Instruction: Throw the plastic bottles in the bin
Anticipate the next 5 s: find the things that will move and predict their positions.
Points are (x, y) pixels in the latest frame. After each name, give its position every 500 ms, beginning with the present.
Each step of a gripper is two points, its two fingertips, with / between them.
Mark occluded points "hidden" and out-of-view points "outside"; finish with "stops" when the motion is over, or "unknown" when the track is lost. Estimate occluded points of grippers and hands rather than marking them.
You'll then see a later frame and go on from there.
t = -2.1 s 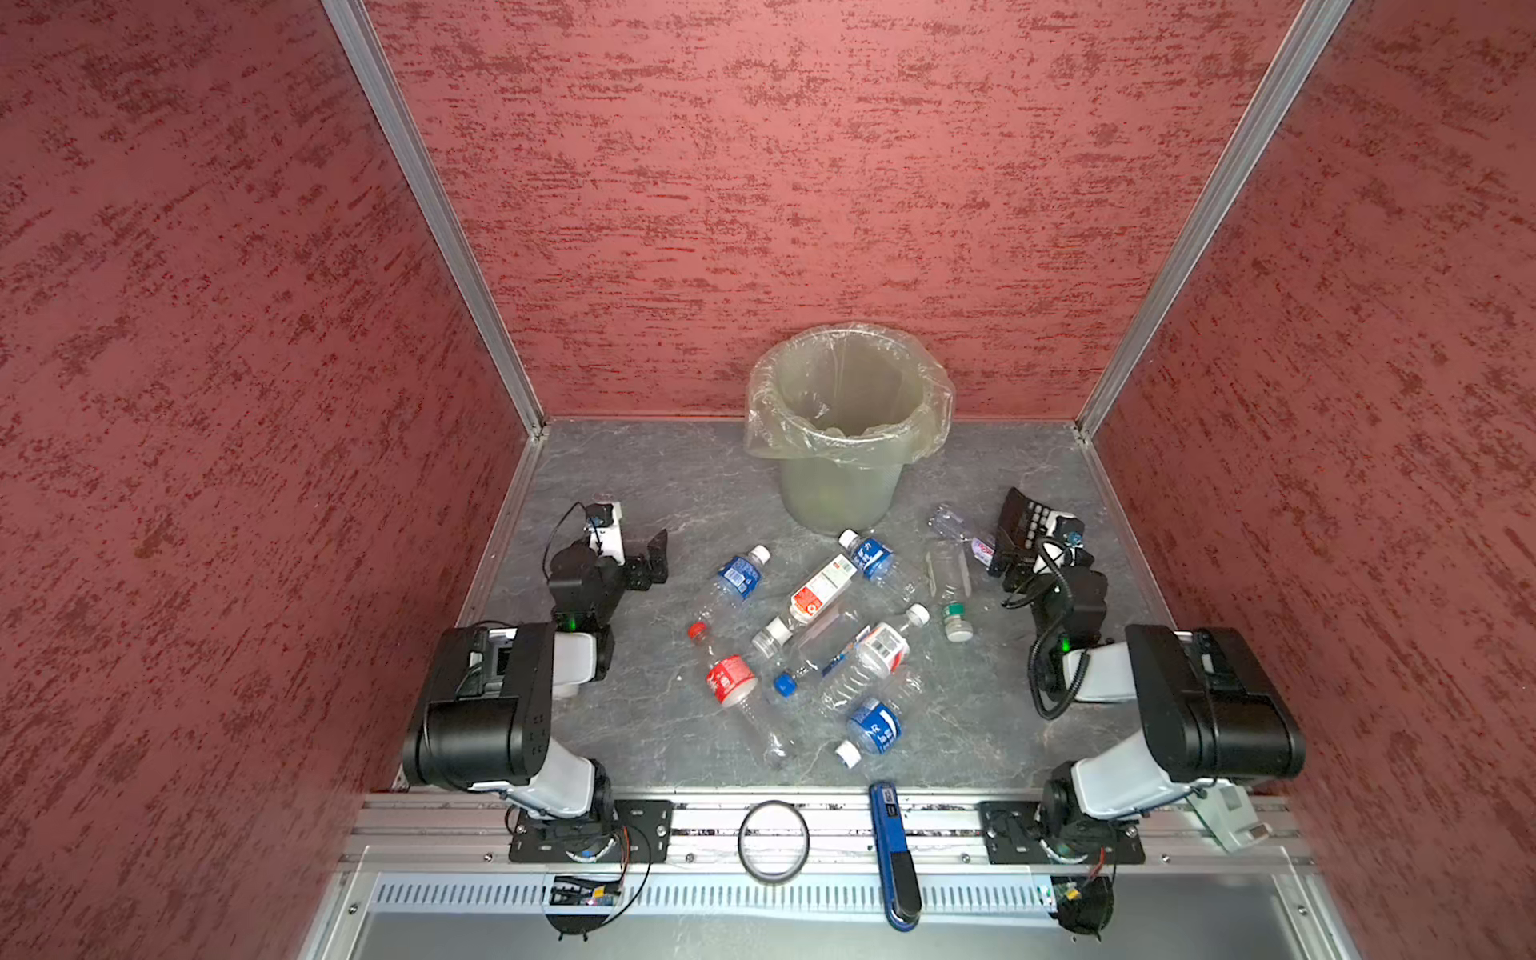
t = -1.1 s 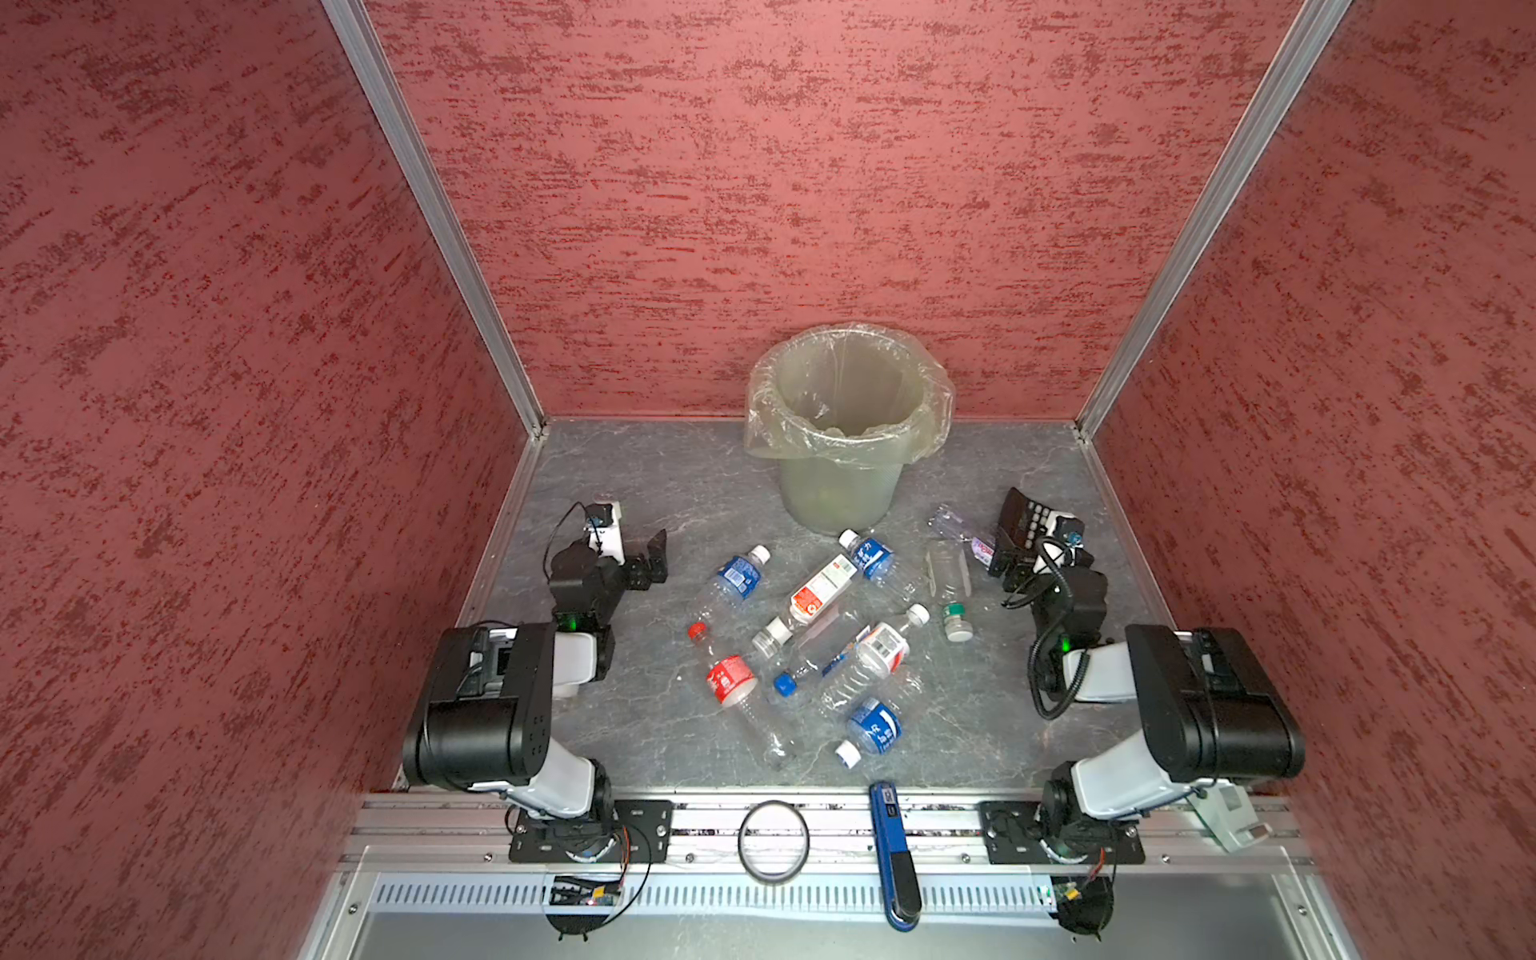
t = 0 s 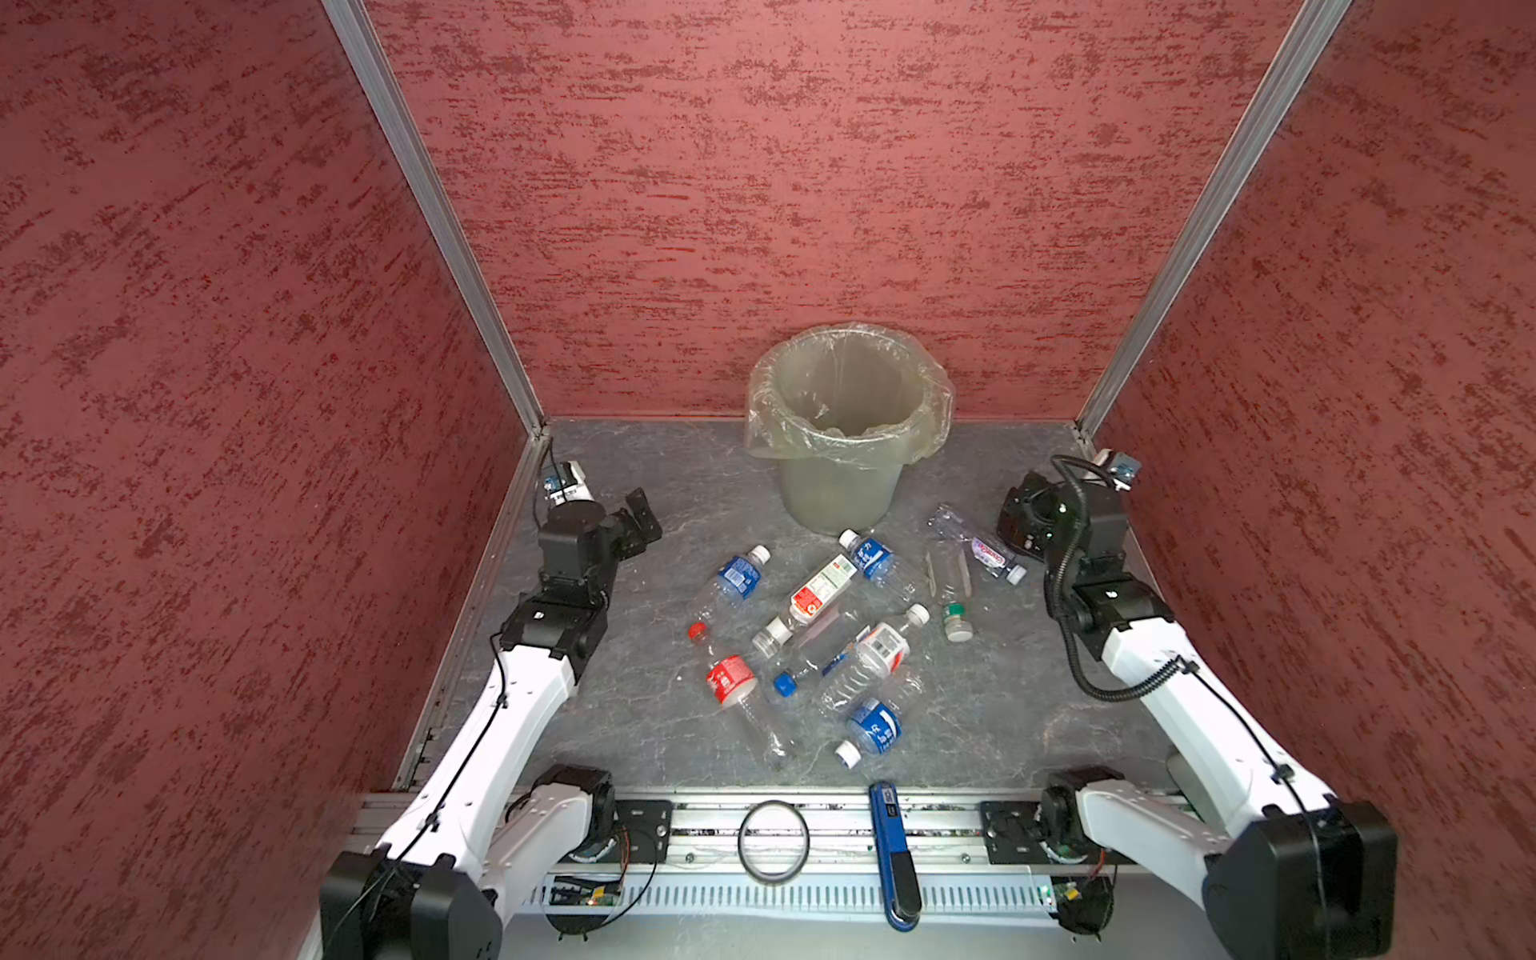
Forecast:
blue-label water bottle: (732, 583) (732, 583) (732, 583) (732, 583) (729, 581) (724, 577) (721, 562) (718, 521) (738, 460) (790, 351) hidden
robot's left gripper: (580, 516)/(640, 493) (646, 573)/(698, 562) (709, 559)/(751, 565) (715, 576)/(764, 590) (705, 586)/(752, 597) (699, 587)/(738, 592) (705, 576)/(734, 579) (706, 536)/(736, 541) (707, 495)/(741, 504) (755, 408)/(793, 419) (799, 295)/(856, 304)
robot's right gripper: (1030, 475)/(1090, 507) (941, 528)/(1001, 539) (925, 557)/(984, 563) (925, 560)/(985, 565) (925, 560)/(985, 565) (926, 560)/(985, 565) (927, 560)/(985, 565) (934, 552)/(992, 559) (938, 549)/(997, 556) (939, 554)/(998, 561) (950, 553)/(1011, 561)

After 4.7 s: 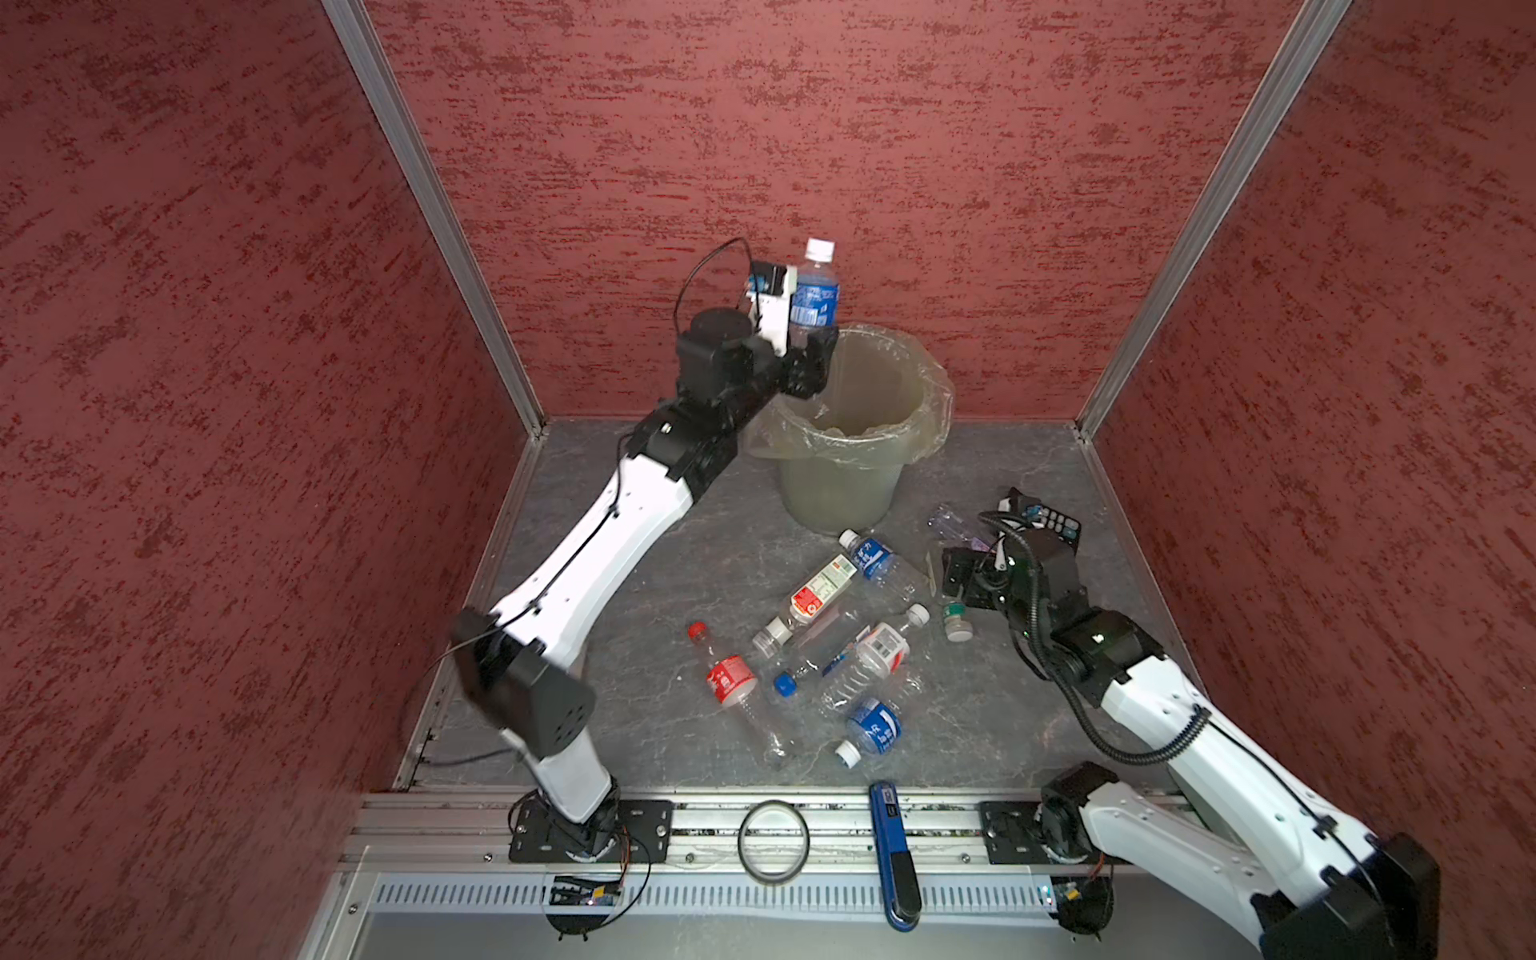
clear bottle with green neck: (950, 588) (950, 588) (950, 588) (950, 588) (950, 588) (950, 588) (954, 583) (966, 561) (1006, 520) (1026, 482) (915, 350)
robot's left gripper: (788, 317)/(835, 329) (793, 311)/(852, 322) (773, 329)/(836, 346) (739, 438)/(794, 446) (722, 549)/(774, 549) (722, 563)/(774, 560) (729, 567)/(780, 563) (728, 570)/(779, 565) (732, 574)/(783, 571) (746, 592)/(796, 592) (751, 588)/(800, 591)
robot's right gripper: (944, 553)/(1004, 560) (949, 553)/(1011, 561) (941, 555)/(1004, 563) (942, 542)/(1002, 552) (934, 565)/(985, 570) (935, 564)/(975, 566) (936, 571)/(970, 573) (949, 534)/(980, 537) (991, 493)/(1028, 496) (1018, 464)/(1056, 463) (921, 286)/(975, 291)

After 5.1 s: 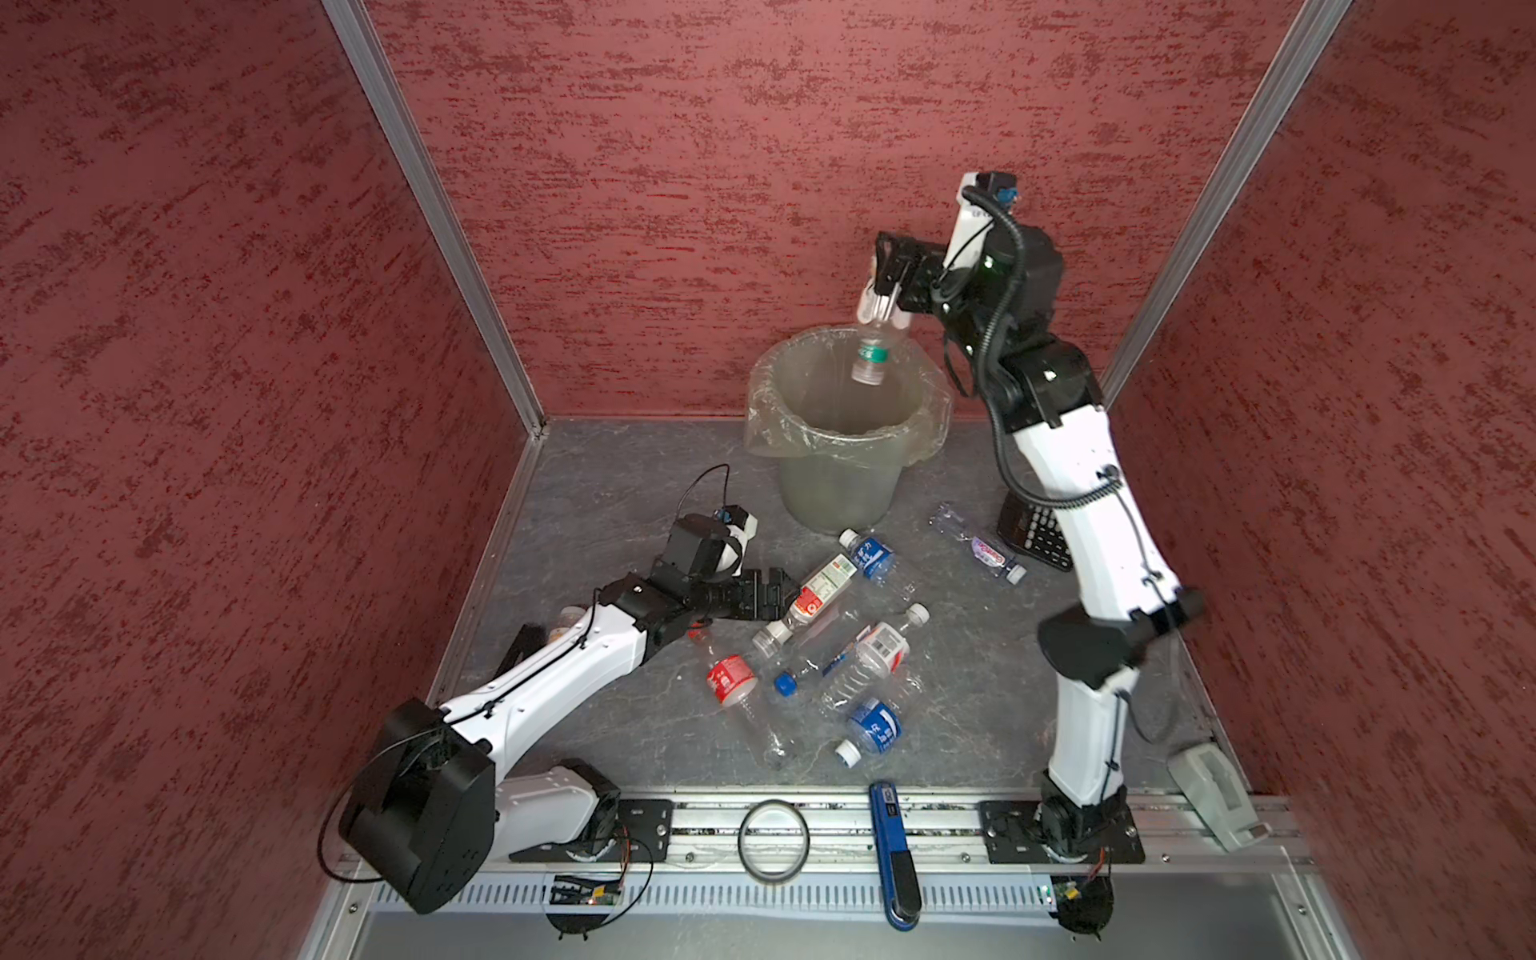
red-capped cola bottle: (739, 694) (739, 694) (739, 694) (739, 694) (739, 694) (739, 692) (733, 660) (725, 621) (717, 581) (735, 481) (787, 269)
robot's left gripper: (749, 588)/(799, 591) (727, 584)/(780, 588) (717, 627)/(775, 627) (714, 689)/(775, 679) (716, 710)/(771, 690) (717, 707)/(758, 685) (717, 716)/(757, 696) (727, 667)/(756, 656) (717, 607)/(752, 607) (744, 515)/(784, 527) (779, 290)/(832, 292)
robot's right gripper: (892, 236)/(959, 246) (944, 258)/(1013, 273) (947, 396)/(1005, 404) (947, 496)/(996, 501) (947, 522)/(989, 526) (945, 523)/(981, 526) (945, 524)/(979, 527) (947, 524)/(979, 527) (956, 521)/(988, 524) (962, 530)/(995, 534) (975, 535)/(1009, 539)

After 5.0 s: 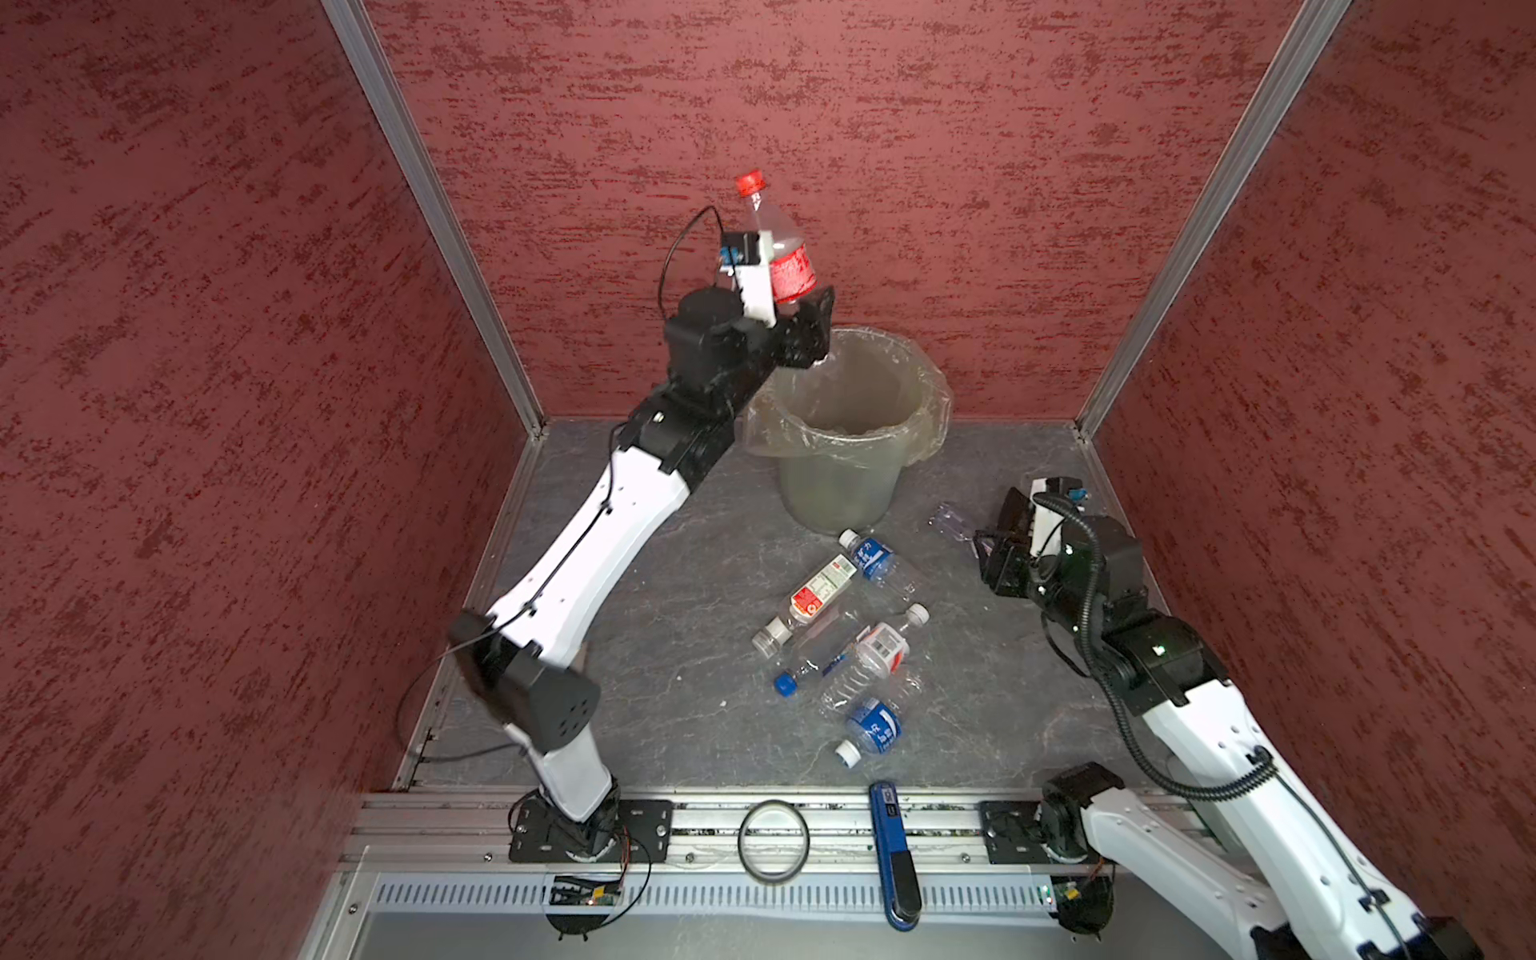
red-capped cola bottle: (787, 269) (828, 394) (833, 416) (864, 431) stops
robot's left gripper: (779, 290)/(832, 292) (805, 310)/(869, 317) (759, 357)/(831, 375) (745, 486)/(806, 509) (750, 568)/(803, 587) (735, 571)/(785, 583) (734, 569)/(782, 576) (739, 571)/(786, 576) (740, 573)/(787, 577) stops
robot's right gripper: (975, 535)/(1009, 539) (982, 541)/(1026, 547) (963, 532)/(1022, 540) (942, 531)/(1002, 537) (948, 526)/(1008, 531) (953, 525)/(1009, 526) (946, 529)/(994, 531) (944, 538)/(986, 542) (947, 544)/(979, 548) (949, 543)/(976, 546) (957, 532)/(983, 535)

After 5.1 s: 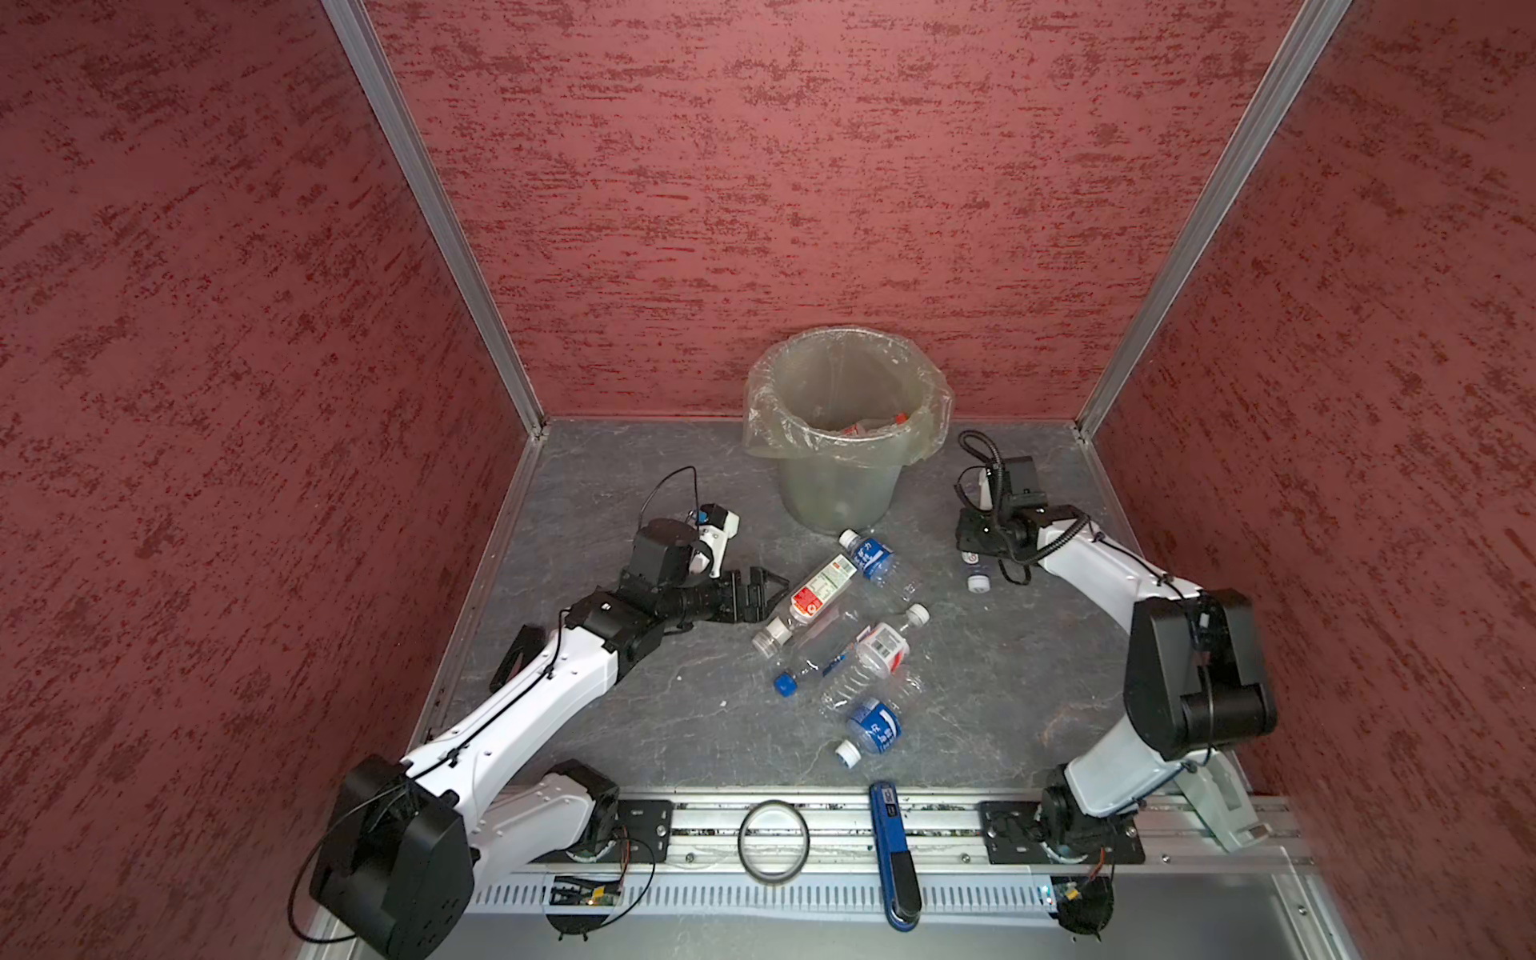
purple-label clear bottle: (972, 535) (989, 523) (1008, 489) (998, 398) (845, 360) hidden hidden hidden hidden hidden hidden
robot's left gripper: (742, 584)/(788, 587) (743, 588)/(790, 590) (750, 588)/(798, 592) (759, 591)/(808, 596) (746, 601)/(796, 607) (744, 605)/(795, 613) (783, 575)/(834, 595) (796, 571)/(844, 595) (797, 575)/(841, 597) (795, 576)/(832, 597) (792, 585)/(820, 601)
robot's right gripper: (959, 531)/(985, 535) (970, 512)/(996, 516) (988, 483)/(1016, 485) (971, 394)/(1003, 395) (889, 322)/(944, 334) (981, 306)/(1045, 317) (967, 459)/(1028, 466) (967, 527)/(1026, 532) stops

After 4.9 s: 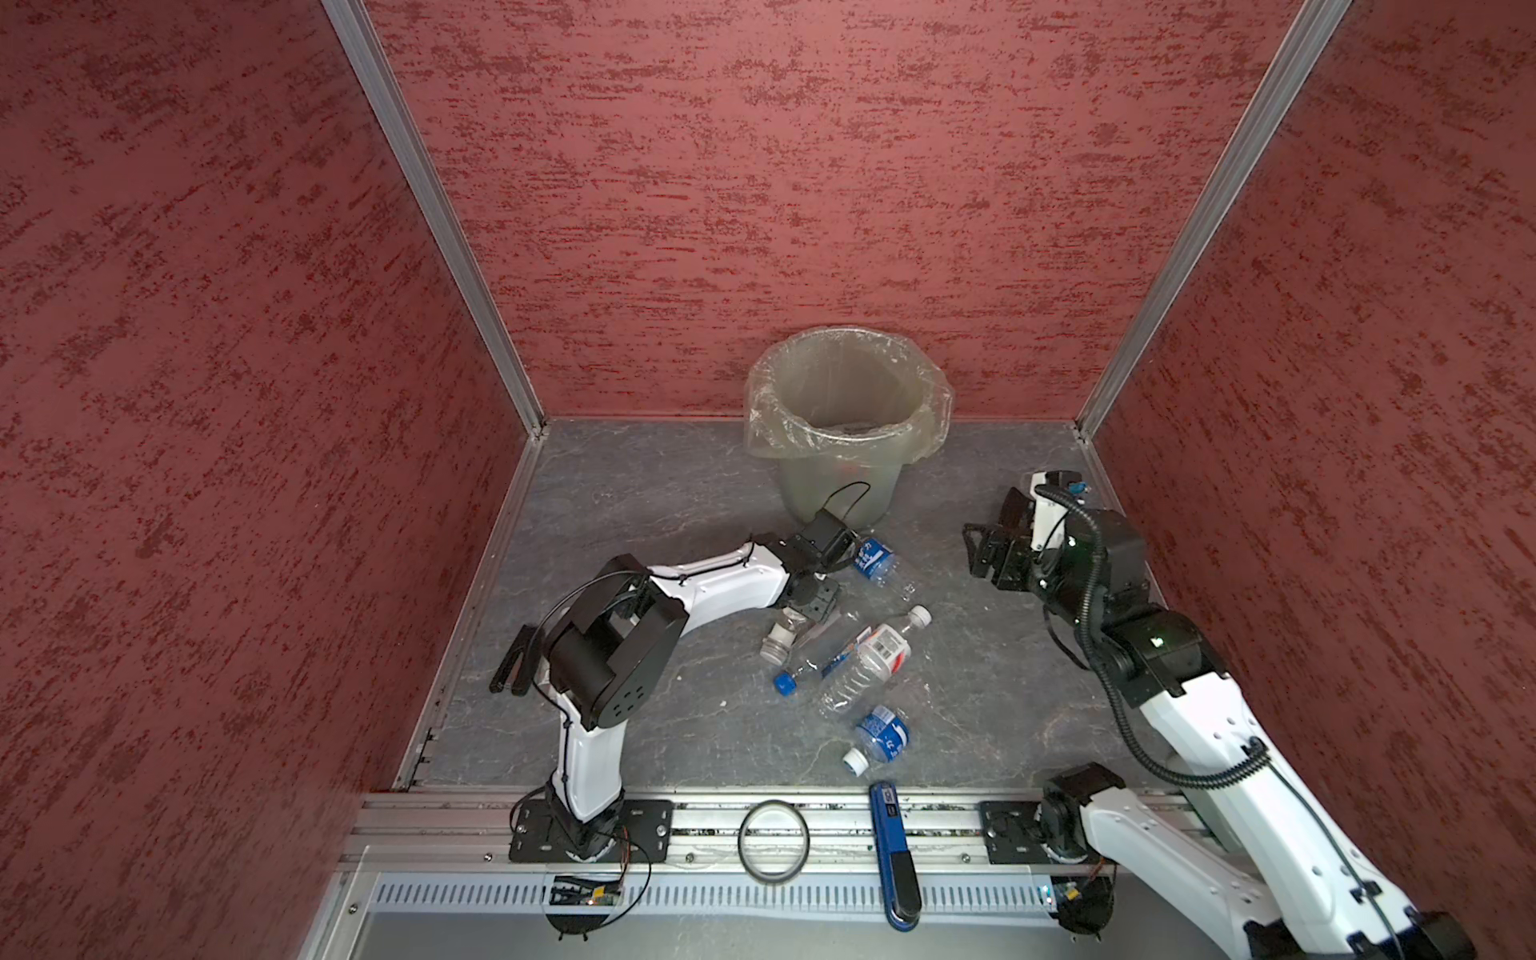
tall bottle with white and red label: (804, 602) (798, 602) (791, 592) (788, 549) (830, 365) (858, 365) (864, 425) stops
robot's left gripper: (789, 583)/(823, 603) (787, 583)/(815, 598) (776, 571)/(808, 588) (770, 534)/(810, 557) (797, 350)/(842, 366) (804, 329)/(866, 343) (777, 311)/(854, 332) (766, 461)/(831, 487) (744, 545)/(803, 565) (695, 570)/(751, 571) (687, 584)/(741, 581)
robot's right gripper: (965, 528)/(1022, 533) (968, 528)/(1023, 533) (967, 529)/(1022, 534) (967, 529)/(1021, 534) (965, 532)/(1018, 536) (970, 531)/(1024, 536) (948, 535)/(1002, 538) (912, 553)/(967, 554) (887, 552)/(941, 545) (864, 569)/(914, 551) (871, 571)/(908, 556)

